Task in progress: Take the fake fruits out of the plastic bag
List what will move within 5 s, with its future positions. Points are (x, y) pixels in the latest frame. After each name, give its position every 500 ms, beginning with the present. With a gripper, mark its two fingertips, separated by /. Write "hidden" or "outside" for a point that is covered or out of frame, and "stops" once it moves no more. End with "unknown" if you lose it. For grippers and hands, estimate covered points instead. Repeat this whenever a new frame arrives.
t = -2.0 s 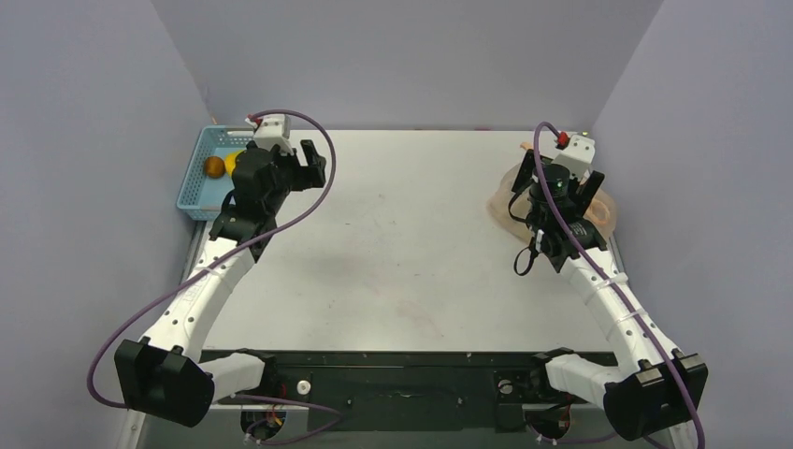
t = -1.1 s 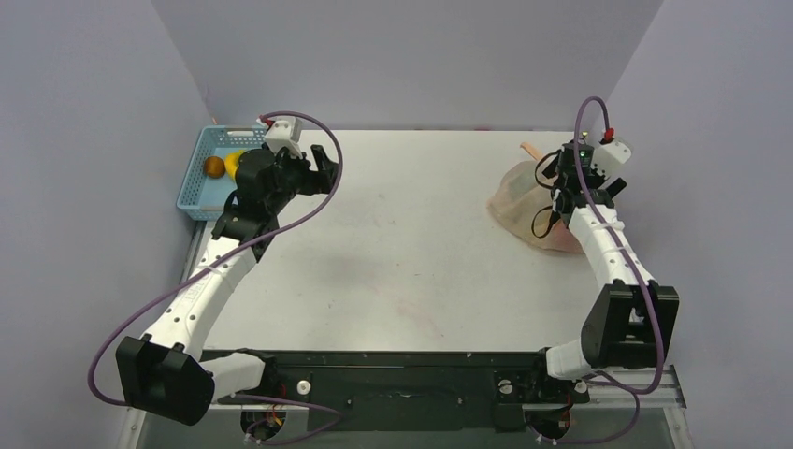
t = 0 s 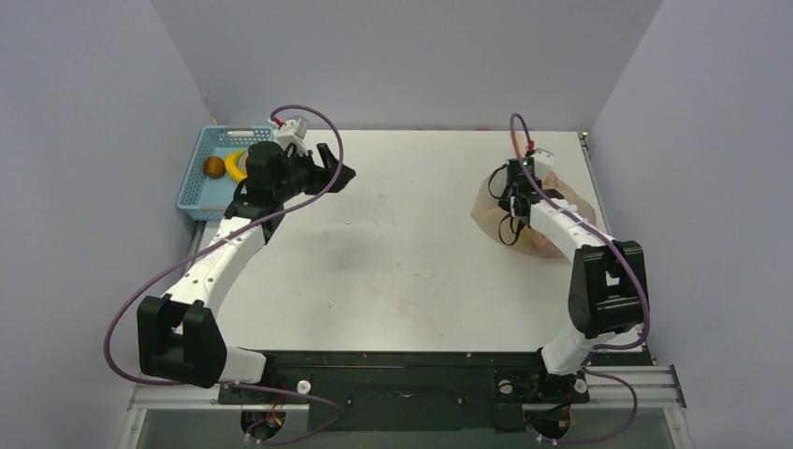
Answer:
translucent peach plastic bag: (530, 212) (451, 233) (408, 253) stops
robot's left gripper: (330, 172)/(354, 172) (338, 180)/(360, 177) (342, 193)/(365, 187) (352, 197)/(374, 194) (376, 212)/(398, 217) (385, 219)/(409, 232) (403, 227)/(424, 245) (404, 239)/(418, 251) (409, 246)/(411, 248) stops
robot's right gripper: (509, 203)/(511, 204) (420, 242)/(422, 242) (384, 266)/(388, 266) (397, 245)/(414, 243) (443, 220)/(461, 222) (415, 243)/(430, 245) (422, 244)/(435, 249) (431, 238)/(442, 245) (427, 244)/(438, 251) (417, 245)/(427, 252) (415, 243)/(424, 249)

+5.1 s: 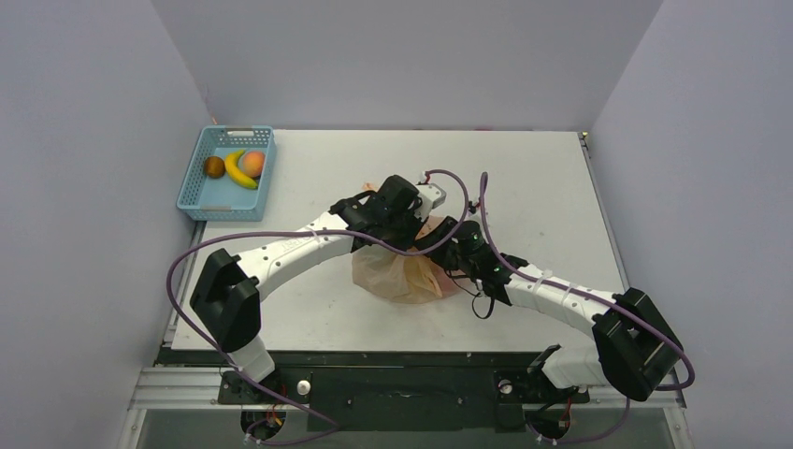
translucent peach plastic bag: (409, 258) (409, 257) (417, 253) (432, 248) (440, 241) (429, 222) (423, 218) (420, 225) (418, 233) (421, 232) (425, 231)
robot's left gripper: (412, 245)/(413, 246) (411, 244)/(413, 246) (400, 231)/(402, 233) (386, 212)/(388, 213) (379, 210)/(381, 211) (346, 176)/(349, 177) (358, 185)/(365, 186) (366, 196)/(381, 206) (397, 251)/(408, 276) (401, 255)/(403, 263) (401, 191)/(403, 193)
robot's right gripper: (416, 243)/(423, 248) (418, 244)/(419, 245) (456, 235)/(457, 236) (523, 235)/(524, 237) (519, 234)/(520, 236) (498, 164)/(500, 166) (470, 217)/(479, 219) (459, 207)/(487, 205) (450, 196)/(479, 196) (463, 199)/(491, 201) (454, 202)/(482, 203)

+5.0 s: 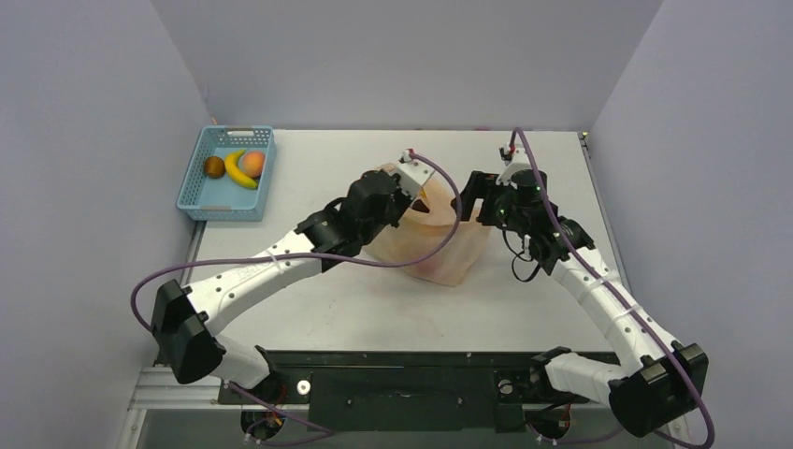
translucent peach plastic bag: (425, 231) (424, 231) (424, 231) (424, 230) (422, 216) (421, 200) (424, 199) (417, 222) (408, 232) stops
green fake fruit: hidden hidden hidden (392, 201) (390, 200) hidden hidden (384, 215) (379, 223) stops
robot's left gripper: (401, 191)/(403, 193) (385, 200)/(387, 202) (376, 192)/(378, 193) (371, 189)/(373, 190) (355, 171)/(357, 171) (345, 134)/(346, 133) (336, 178)/(337, 177) (306, 223)/(308, 223) (297, 226)/(299, 225) (307, 241)/(309, 240) (304, 247)/(309, 246)
robot's right gripper: (453, 202)/(481, 203) (418, 183)/(447, 180) (411, 182)/(431, 180) (426, 180)/(428, 180) (453, 138)/(454, 139) (470, 80)/(472, 81) (481, 192)/(483, 192) (500, 228)/(502, 228) (512, 239)/(514, 239) (479, 227)/(507, 225) (448, 214)/(477, 204)

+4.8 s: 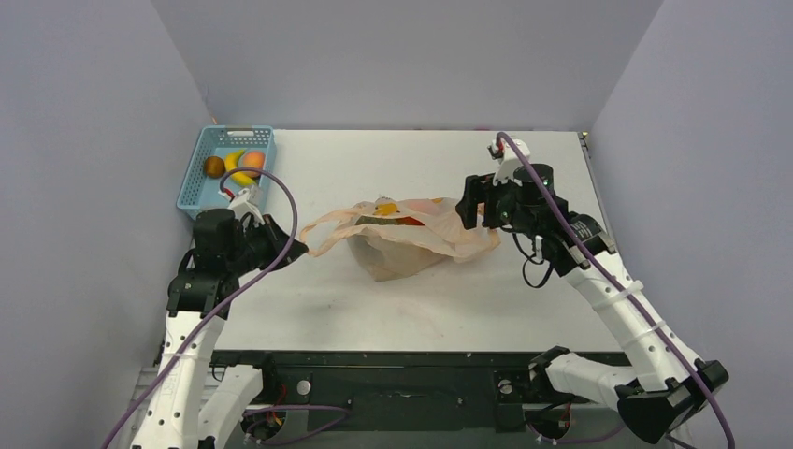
translucent peach plastic bag: (408, 236) (403, 236) (413, 236) (428, 239) (430, 238) (430, 238) (430, 238) (427, 237) (421, 232) (417, 232) (415, 238)
green fake fruit: (378, 226) hidden (388, 231) (395, 234) (393, 232) (393, 232) (393, 232) (391, 234) (385, 240) stops
red-orange fake mango: (409, 223) hidden (421, 220) (439, 234) (442, 237) (442, 237) (442, 237) (438, 237) (428, 237) stops
yellow-orange fake fruit: hidden hidden (408, 212) (424, 226) (428, 228) (428, 228) (428, 228) (424, 229) (416, 230) stops
small dark purple fake fruit: hidden hidden hidden (409, 221) (409, 221) (409, 221) (409, 221) (405, 222) (397, 226) stops
robot's left gripper: (305, 247)/(307, 246) (318, 252)/(327, 246) (319, 250)/(321, 250) (328, 275)/(330, 275) (310, 249)/(325, 251) (322, 229)/(341, 230) (346, 222)/(370, 225) (357, 222)/(380, 229) (360, 206)/(362, 206) (372, 210)/(372, 209) (368, 219)/(370, 219)
robot's right gripper: (457, 207)/(487, 200) (445, 220)/(464, 212) (478, 201)/(481, 201) (493, 172)/(496, 172) (487, 171)/(490, 171) (487, 174)/(489, 174) (485, 177)/(487, 177) (485, 181)/(487, 181) (490, 166)/(492, 166) (487, 171)/(522, 173) (473, 223)/(510, 227)

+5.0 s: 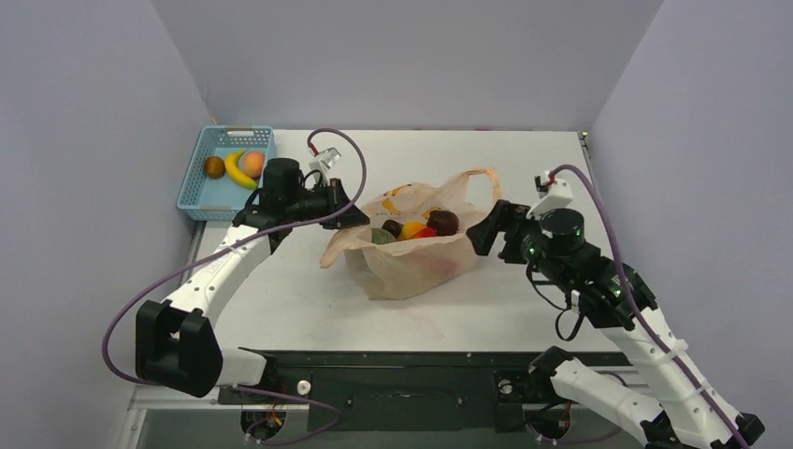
robot's left gripper: (369, 220)/(370, 220) (366, 222)/(367, 223) (378, 232)/(380, 233) (372, 227)/(374, 228) (363, 221)/(364, 221) (359, 224)/(361, 225) (360, 225)/(362, 226) stops
robot's right gripper: (466, 231)/(501, 235) (389, 263)/(417, 278) (384, 241)/(402, 266) (393, 271)/(395, 272) (384, 301)/(386, 301) (396, 299)/(417, 295) (421, 253)/(462, 256) (467, 240)/(477, 241) (501, 269)/(503, 270) (482, 242)/(515, 240) (407, 233)/(443, 214)

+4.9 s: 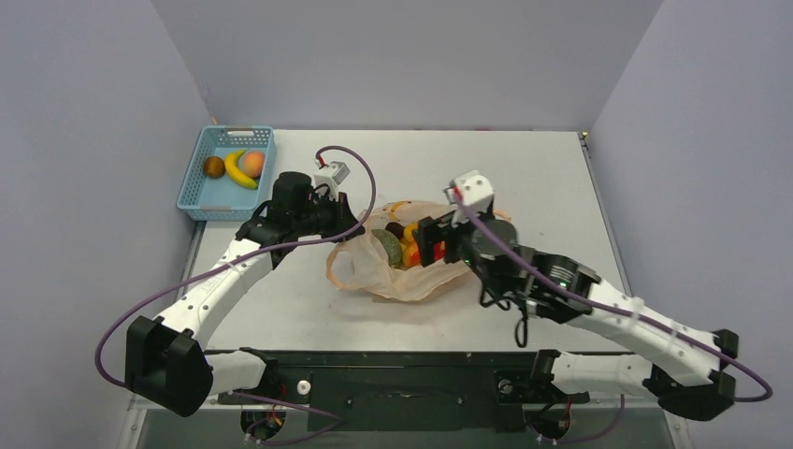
translucent peach plastic bag: (415, 249) (415, 249) (415, 249) (423, 238) (425, 227) (422, 226) (427, 231) (421, 231) (414, 230) stops
green fake fruit: (387, 248) (389, 248) (388, 247) hidden (403, 222) (401, 223) (401, 229) (394, 225) (386, 219) hidden hidden
red-orange fake mango: (423, 248) (420, 252) (414, 249) (426, 246) (431, 229) (430, 230) (430, 235) (428, 233) (426, 231) hidden hidden
yellow-orange fake fruit: (416, 234) hidden hidden (426, 232) (443, 225) (446, 226) (447, 228) (443, 227) (439, 226) (431, 223) (430, 227)
small dark purple fake fruit: (394, 231) (394, 231) (394, 229) (405, 228) (417, 215) (423, 214) (427, 219) (425, 220) (422, 220) (411, 216) (410, 216)
robot's left gripper: (363, 229)/(365, 230) (364, 229)/(366, 230) (364, 230)/(366, 230) (386, 217)/(387, 217) (392, 177)/(392, 177) (345, 203)/(357, 200) (363, 210)/(382, 211) (379, 219)/(397, 222) (338, 207)/(339, 206) (336, 191)/(337, 190) (326, 226)/(337, 223)
robot's right gripper: (414, 230)/(452, 212) (436, 226)/(466, 209) (447, 219)/(457, 212) (462, 199)/(464, 199) (466, 188)/(467, 189) (459, 206)/(461, 207) (471, 207)/(473, 207) (470, 216)/(472, 216) (465, 212)/(467, 212) (445, 179)/(447, 179) (445, 230)/(447, 230)

